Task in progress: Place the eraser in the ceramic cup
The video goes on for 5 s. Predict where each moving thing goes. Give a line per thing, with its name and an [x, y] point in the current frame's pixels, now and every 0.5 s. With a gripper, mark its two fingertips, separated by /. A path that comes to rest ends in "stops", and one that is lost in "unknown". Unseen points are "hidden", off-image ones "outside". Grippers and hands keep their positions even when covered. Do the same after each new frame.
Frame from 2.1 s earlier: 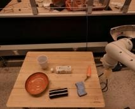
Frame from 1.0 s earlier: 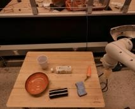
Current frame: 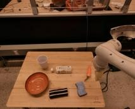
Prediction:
robot's right gripper: [96, 81]/[92, 65] [89, 83]/[84, 67] [84, 87]/[78, 71] [77, 91]/[71, 75] [72, 93]/[66, 78] [68, 96]/[62, 80] [65, 97]/[59, 83] [63, 99]/[57, 84] [63, 100]/[57, 85] stops

